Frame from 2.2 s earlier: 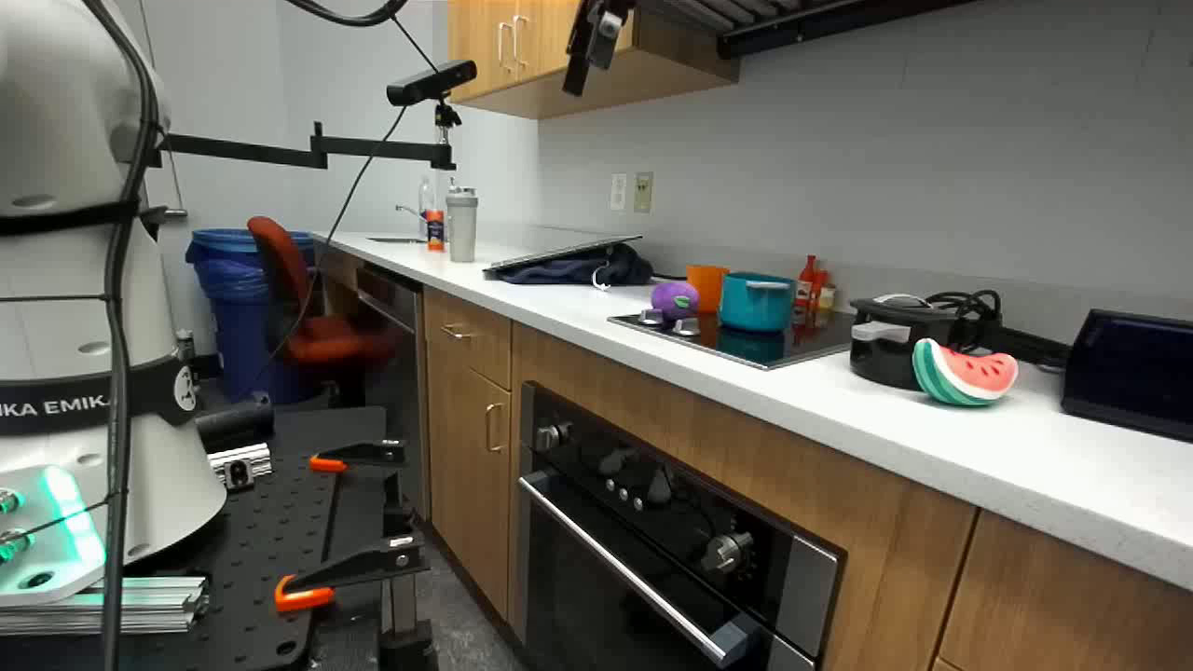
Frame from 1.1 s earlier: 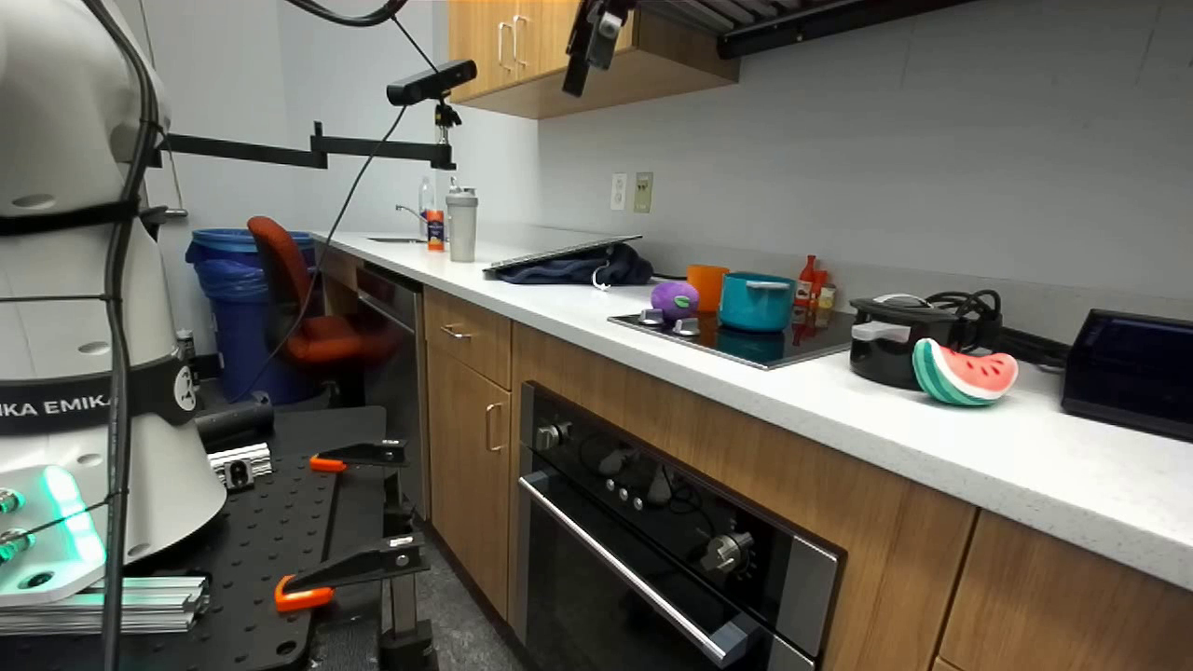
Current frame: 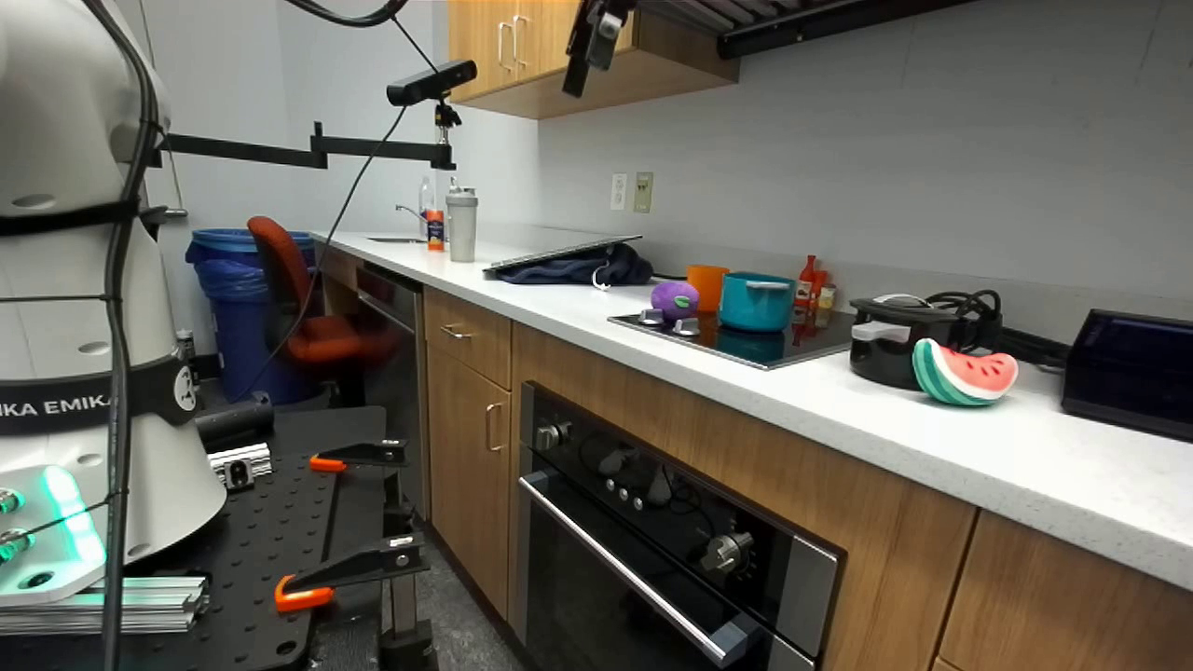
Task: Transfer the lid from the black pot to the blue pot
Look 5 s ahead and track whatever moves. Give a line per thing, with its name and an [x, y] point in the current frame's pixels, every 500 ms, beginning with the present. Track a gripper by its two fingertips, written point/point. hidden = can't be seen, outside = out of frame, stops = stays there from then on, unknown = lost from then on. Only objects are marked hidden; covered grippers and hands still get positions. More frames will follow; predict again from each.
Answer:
gripper: [598, 66]/[575, 94] [599, 77]/[575, 105] [602, 134]/[579, 153] [671, 193]/[646, 200] [755, 189]/[723, 192] [768, 192]/[735, 194] [773, 201]/[738, 203] [825, 201]/[784, 204] [868, 221]/[823, 221] [893, 238]/[849, 235] [913, 254]/[868, 250]

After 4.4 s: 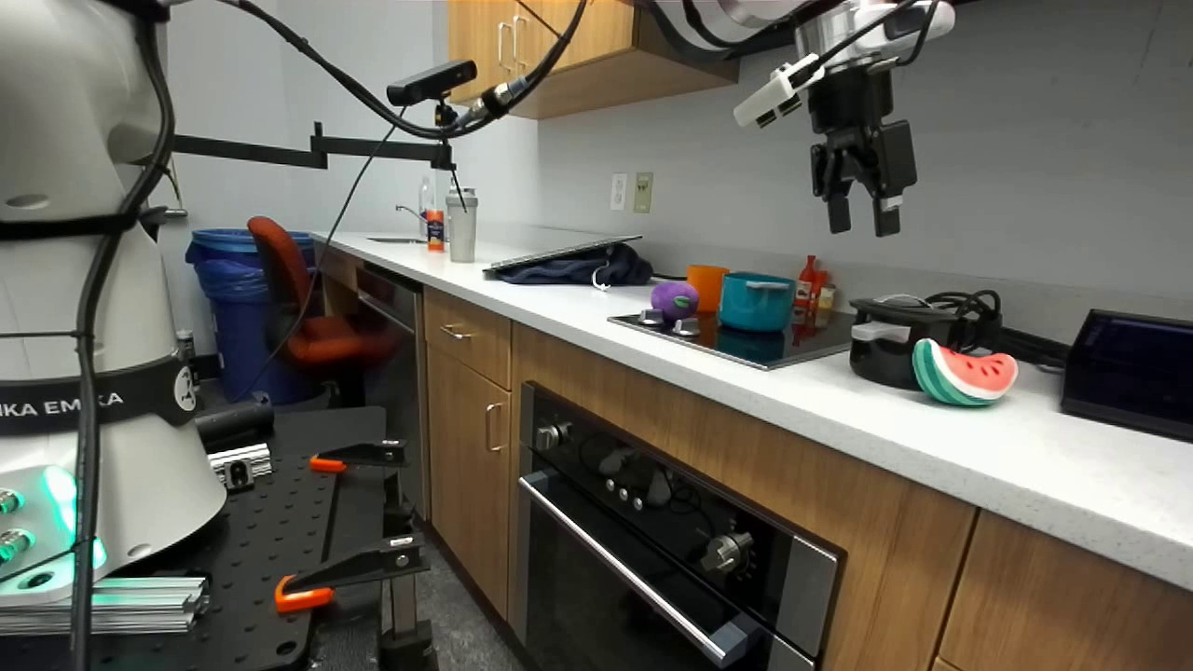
dark gray pot lid: [902, 306] [902, 306] [902, 306] [902, 306] [902, 306] [906, 306] [905, 302] [893, 278] [863, 258] [833, 238] [796, 254]
gripper: [888, 233]/[844, 231] [911, 252]/[865, 248] [922, 265]/[876, 260] [935, 286]/[889, 280] [941, 297]/[895, 290] [937, 305]/[905, 299] [927, 302]/[920, 301] [914, 271]/[908, 270] [894, 229]/[888, 229] [851, 228]/[845, 228] [809, 247]/[803, 246]

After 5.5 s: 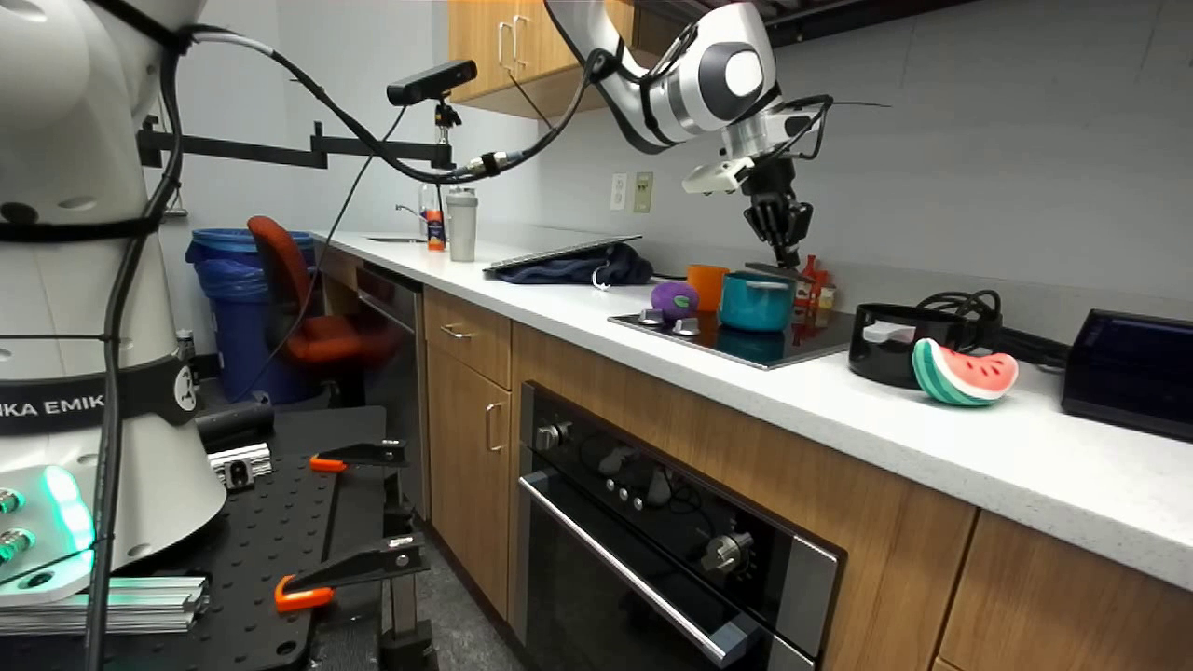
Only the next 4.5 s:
dark gray pot lid: [781, 270] [771, 269] [761, 270] stops
gripper: [794, 265]/[788, 264] [781, 261]/[776, 260] [771, 262]/[765, 261] [769, 267]/[760, 265] [777, 269]/[747, 264] [782, 255]/[745, 251] [785, 240]/[746, 240] [764, 237]/[729, 237] [725, 229]/[700, 227] [694, 212]/[680, 209]

